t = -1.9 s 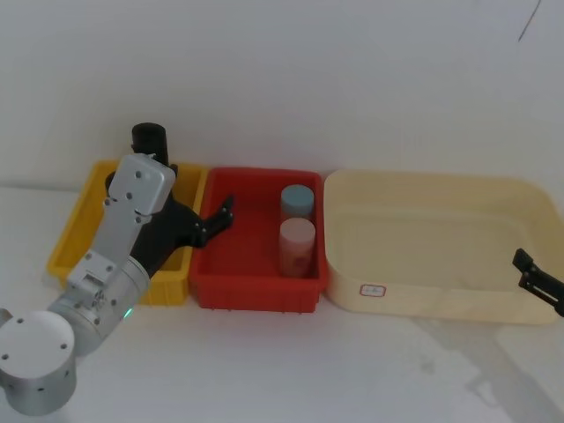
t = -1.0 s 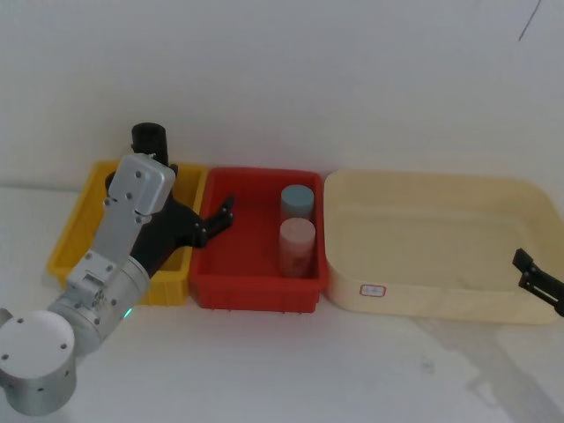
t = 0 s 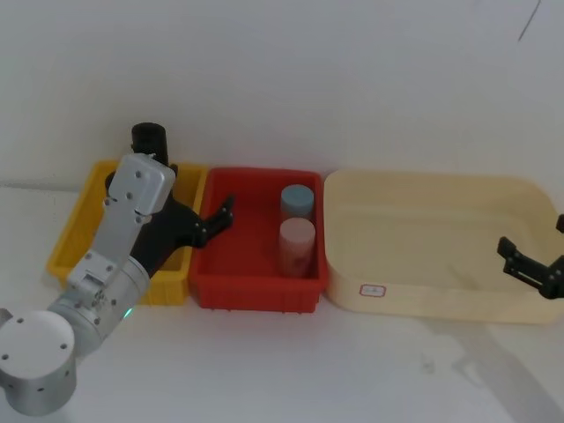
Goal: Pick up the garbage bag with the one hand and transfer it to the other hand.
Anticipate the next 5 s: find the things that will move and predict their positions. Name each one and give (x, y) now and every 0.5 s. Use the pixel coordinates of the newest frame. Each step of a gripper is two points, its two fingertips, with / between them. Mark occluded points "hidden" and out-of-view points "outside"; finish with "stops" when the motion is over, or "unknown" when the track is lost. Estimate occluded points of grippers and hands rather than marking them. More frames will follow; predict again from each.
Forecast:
robot's left gripper: (187, 158)/(241, 190) (187, 157)/(241, 189) (154, 148)/(211, 176) (95, 158)/(156, 185) (87, 166)/(146, 192) (82, 176)/(137, 198) (76, 180)/(129, 201) (112, 177)/(160, 201) (128, 184)/(173, 207) (124, 197)/(169, 219) (125, 205)/(170, 227)
robot's right gripper: (500, 241)/(558, 219) (479, 219)/(536, 200) (457, 200)/(513, 183) (438, 193)/(493, 176) (430, 187)/(484, 170) (425, 186)/(478, 170) (415, 186)/(468, 170) (415, 181)/(468, 166) (416, 187)/(468, 173) (416, 191)/(468, 177) (415, 194)/(467, 180)

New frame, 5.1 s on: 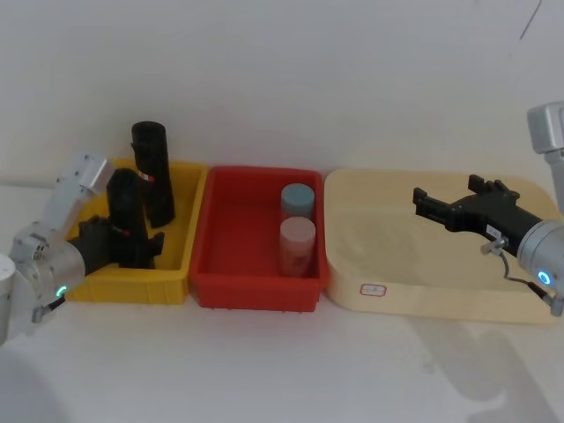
robot's left gripper: (127, 207)/(169, 228) (136, 213)/(160, 225) stops
robot's right gripper: (414, 194)/(466, 181) (403, 200)/(454, 185) (368, 205)/(416, 187) (339, 213)/(386, 192) (315, 215)/(360, 192) (297, 220)/(341, 195) (281, 227)/(324, 201) (269, 234)/(310, 208) (266, 234)/(306, 208) (267, 238)/(307, 211) (267, 241)/(306, 215)

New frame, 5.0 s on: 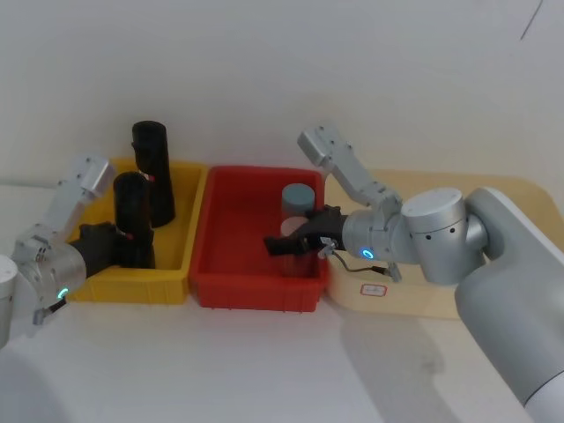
black garbage bag roll: (135, 224) (135, 224) (135, 224) (135, 224) (135, 224) (135, 224) (135, 224) (135, 224) (135, 222) (143, 189) (158, 135)
jar with pink lid: (297, 248) (295, 247) (298, 231) (303, 212) (322, 167) (385, 115) (445, 130) (464, 189) (457, 233) (452, 247) (452, 247)
robot's left gripper: (139, 215)/(157, 225) (139, 215)/(157, 225) (139, 215)/(157, 225) (139, 216)/(157, 225) (139, 216)/(157, 225) (139, 216)/(157, 225) (139, 216)/(157, 225) (139, 216)/(157, 225) (139, 215)/(157, 224) (146, 186)/(165, 196) (170, 119)/(189, 132)
robot's right gripper: (267, 241)/(306, 215) (269, 240)/(302, 218) (273, 238)/(298, 221) (275, 223)/(300, 206) (301, 156)/(331, 140) (366, 93)/(402, 78) (429, 112)/(466, 99) (446, 178)/(481, 167) (436, 212)/(479, 200) (431, 223)/(480, 210) (430, 226)/(480, 214)

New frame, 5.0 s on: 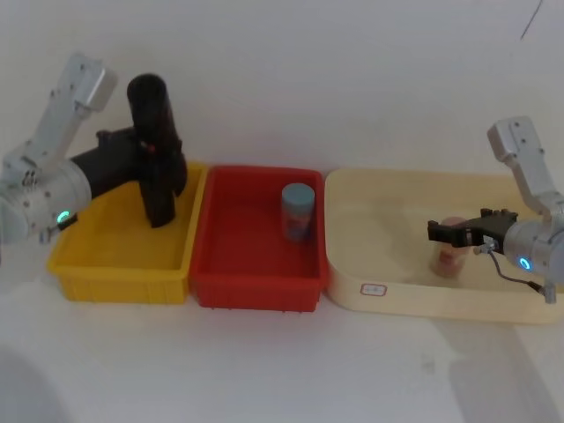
black garbage bag roll: (158, 135) (215, 118) (292, 129) (346, 134) (356, 134) stops
robot's left gripper: (170, 119)/(189, 132) (225, 106)/(241, 119) (315, 126)/(327, 138) (359, 132)/(371, 145) (367, 131)/(379, 144) stops
robot's right gripper: (430, 226)/(480, 214) (433, 220)/(484, 207) (428, 189)/(483, 172) (420, 174)/(476, 156) (432, 185)/(487, 172) (426, 160)/(483, 145) (408, 138)/(465, 120) (384, 124)/(440, 104) (365, 119)/(419, 97) (361, 114)/(414, 93) (356, 120)/(408, 99)

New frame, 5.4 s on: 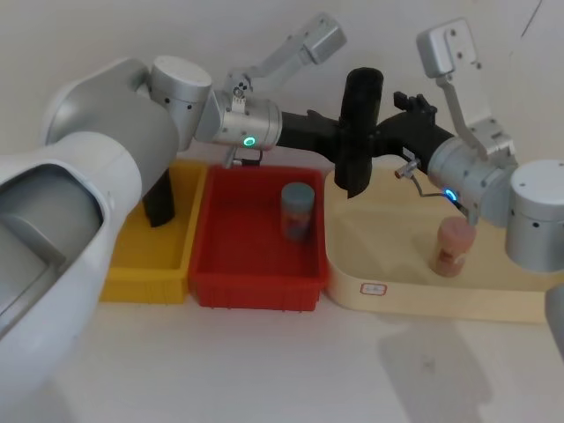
black garbage bag roll: (359, 132) (359, 132) (359, 132) (359, 132) (358, 132) (357, 132) (355, 132) (369, 128) (383, 125) (397, 121) (427, 131)
robot's left gripper: (369, 130)/(380, 143) (369, 130)/(381, 143) (369, 130)/(381, 143) (369, 130)/(381, 143) (369, 130)/(381, 143) (369, 130)/(381, 143) (369, 130)/(381, 144) (369, 130)/(381, 143) (364, 124)/(387, 150) stops
robot's right gripper: (341, 122)/(392, 99) (333, 109)/(384, 84) (324, 106)/(373, 82) (317, 99)/(366, 76) (311, 98)/(359, 74) (316, 93)/(349, 77) (318, 92)/(344, 79) (318, 92)/(344, 79) (324, 89)/(351, 76) (364, 72)/(394, 60) (411, 81)/(441, 72)

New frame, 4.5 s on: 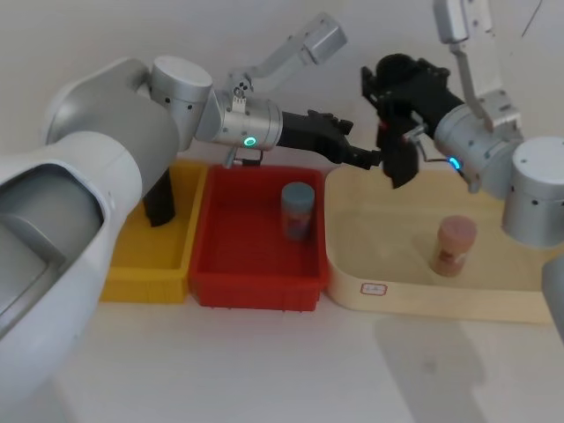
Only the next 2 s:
black garbage bag roll: (397, 121) (427, 131) (445, 141) (445, 157) (441, 184)
robot's right gripper: (364, 72)/(394, 60) (411, 81)/(441, 72) (418, 95)/(446, 89) (424, 101)/(452, 96) (424, 104)/(467, 97)

